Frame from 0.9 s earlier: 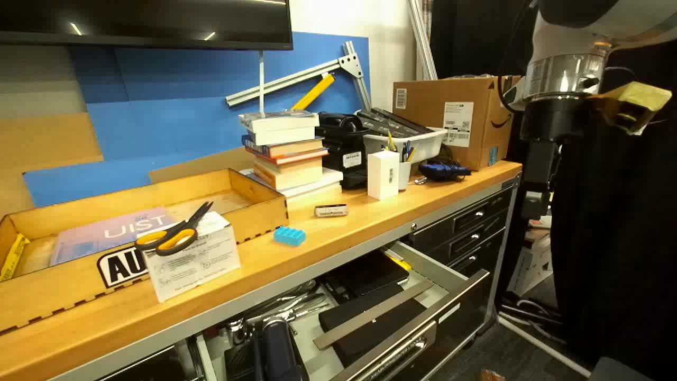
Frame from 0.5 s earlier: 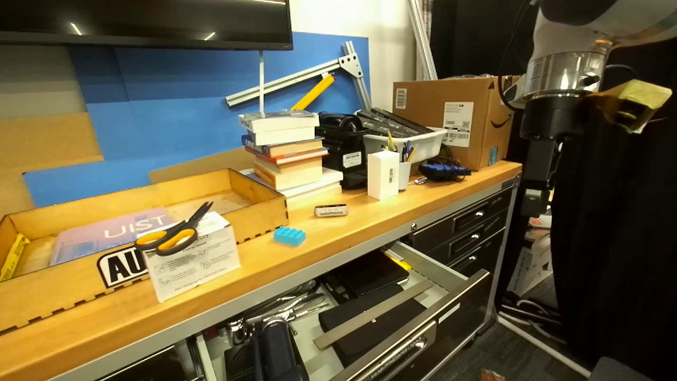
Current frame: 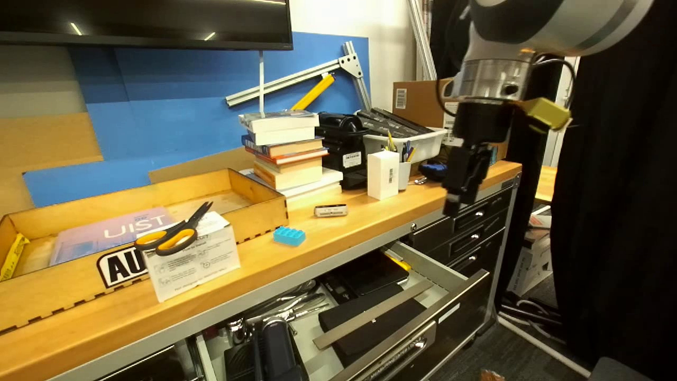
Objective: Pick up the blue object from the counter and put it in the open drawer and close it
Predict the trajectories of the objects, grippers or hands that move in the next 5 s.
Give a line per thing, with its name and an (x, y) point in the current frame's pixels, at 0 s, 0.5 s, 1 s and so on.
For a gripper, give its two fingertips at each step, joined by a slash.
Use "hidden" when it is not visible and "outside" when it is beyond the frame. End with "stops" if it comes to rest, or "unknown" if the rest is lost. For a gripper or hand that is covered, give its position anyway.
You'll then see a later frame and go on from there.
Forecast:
blue toy brick: (289, 236) (289, 236) (289, 236) (289, 236) (290, 236) (317, 246) (364, 298) (384, 323) (388, 329) (391, 332) (367, 311)
gripper: (468, 205)/(453, 216) (369, 223)/(345, 245) (327, 222)/(300, 246) (307, 225)/(278, 248) (296, 230)/(279, 243) (321, 240)/(310, 250) (381, 300)/(371, 312) (394, 304)/(374, 329) (455, 294)/(432, 326) (481, 316)/(461, 352) (451, 325)/(423, 359)

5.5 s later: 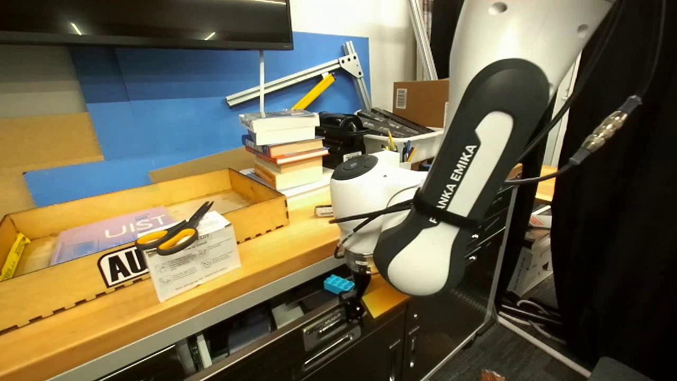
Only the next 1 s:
black tool drawer with metal handle: (310, 316) (296, 309) (296, 309)
gripper: (395, 304)/(361, 325) (358, 287)/(323, 303) (368, 293)/(333, 313)

